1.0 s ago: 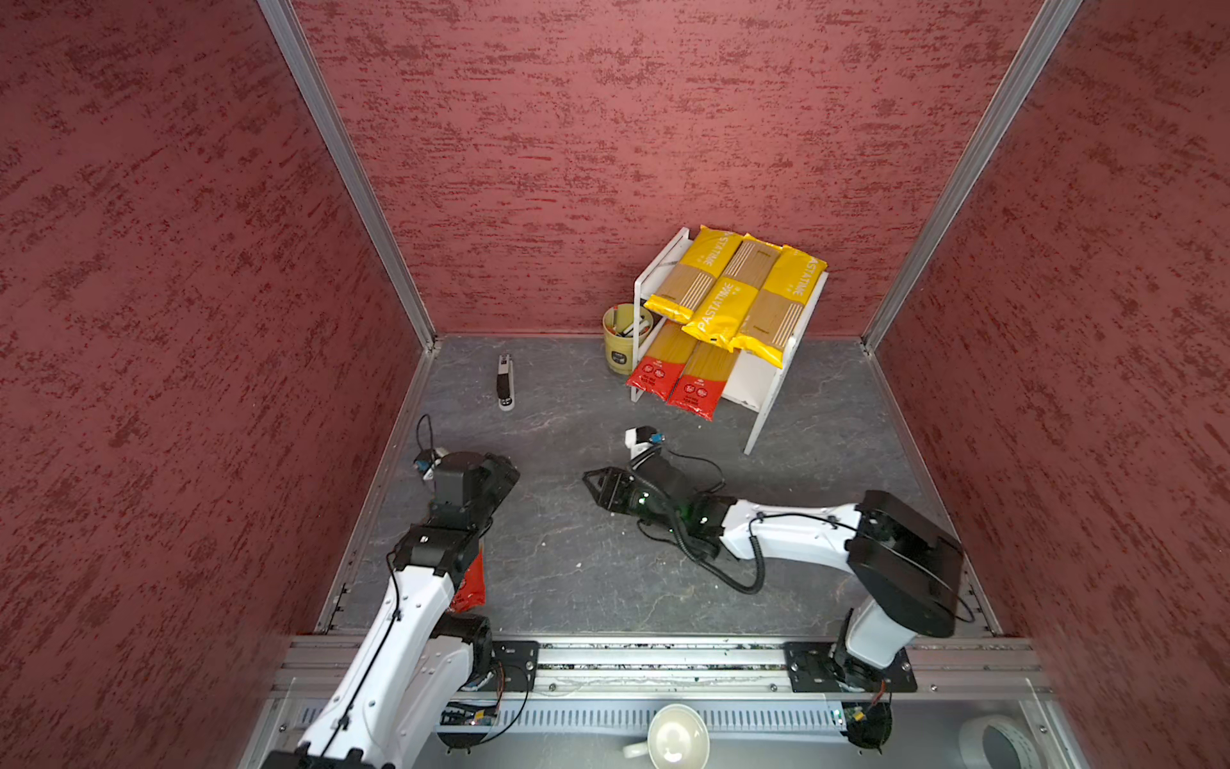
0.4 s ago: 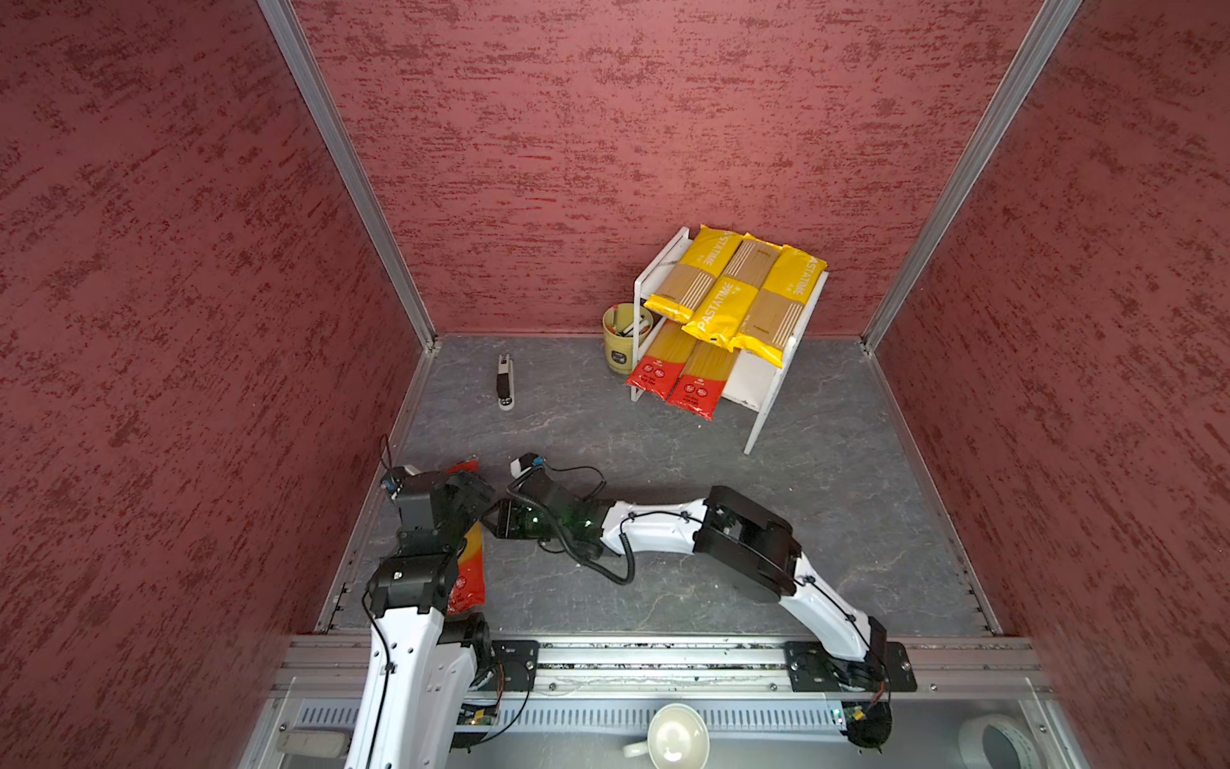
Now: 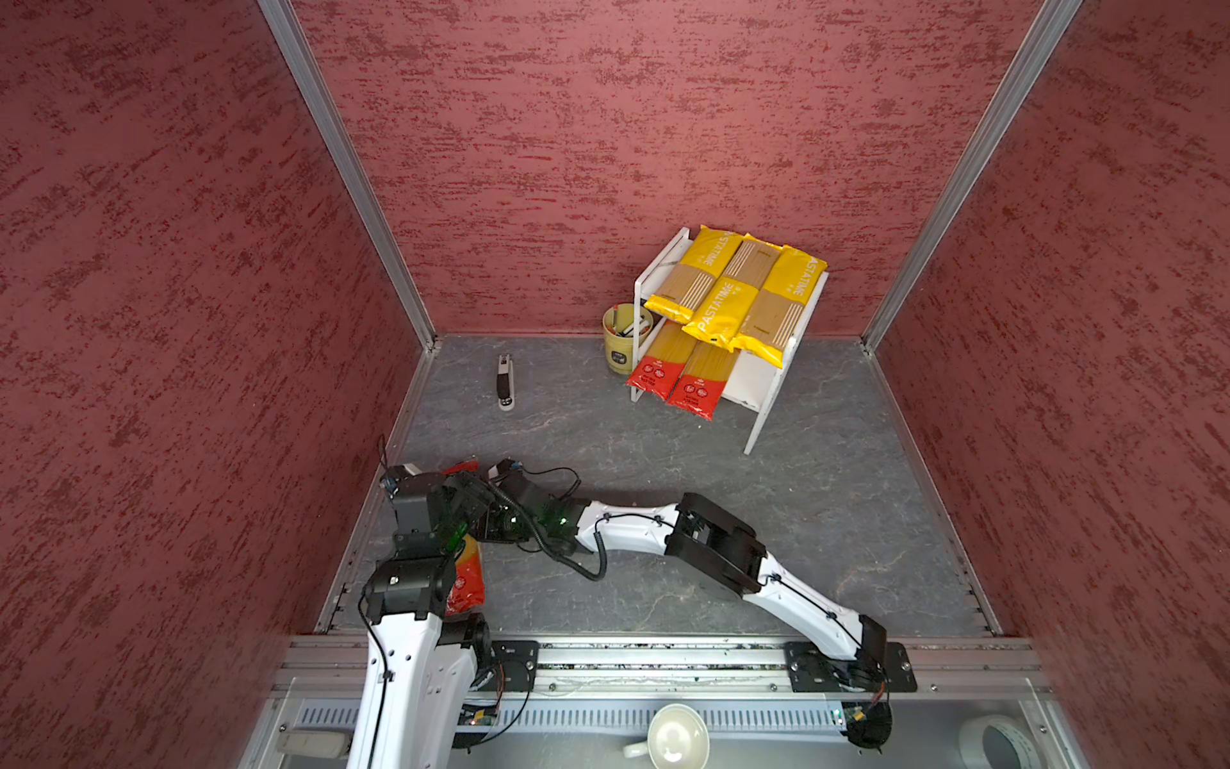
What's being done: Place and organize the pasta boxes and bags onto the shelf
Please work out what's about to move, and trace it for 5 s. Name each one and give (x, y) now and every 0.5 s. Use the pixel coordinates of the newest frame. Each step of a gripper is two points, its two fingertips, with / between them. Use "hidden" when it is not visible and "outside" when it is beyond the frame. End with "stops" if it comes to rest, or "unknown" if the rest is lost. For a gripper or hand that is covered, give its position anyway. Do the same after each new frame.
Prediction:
red and yellow spaghetti bag: (463, 534) (494, 534) (596, 518) (612, 514) (607, 498) (631, 467) (674, 420) (698, 408) (720, 404) (732, 400) (747, 379)
robot's left gripper: (454, 508)/(482, 475) (460, 494)/(488, 463) (537, 487)/(571, 468) (570, 504)/(605, 489) (524, 489)/(552, 465) (542, 497)/(558, 469) (618, 510)/(638, 484) (659, 448)/(672, 422) (678, 439)/(687, 423) (699, 431)/(702, 427) (723, 410)/(725, 406)
robot's right gripper: (463, 524)/(476, 525) (506, 523)/(506, 523) (629, 511)/(631, 512) (624, 501)/(635, 512) (614, 492)/(615, 493) (638, 460)/(638, 460) (685, 408)/(685, 408) (718, 387)/(718, 388) (737, 402)/(737, 403) (740, 407)/(745, 421) (773, 423)/(785, 438)

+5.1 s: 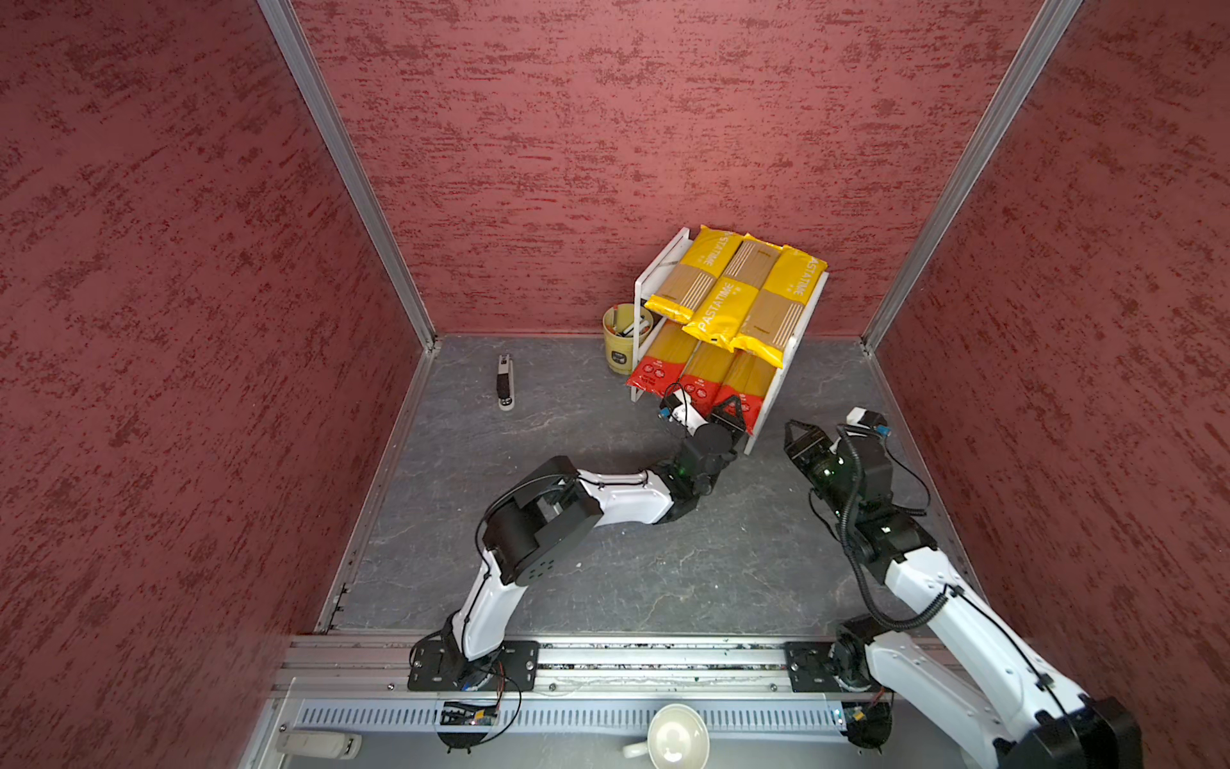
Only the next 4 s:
robot's left gripper: (735, 401)/(737, 397) (738, 403)/(751, 388) (701, 461)/(733, 444) (530, 429)/(581, 427) (462, 458)/(509, 447) (471, 440)/(514, 432) (472, 429)/(517, 422) stops
robot's right gripper: (788, 423)/(801, 437) (796, 423)/(811, 438) (806, 415)/(825, 429) (829, 438)/(864, 451) (829, 430)/(868, 444) (818, 426)/(865, 439) stops

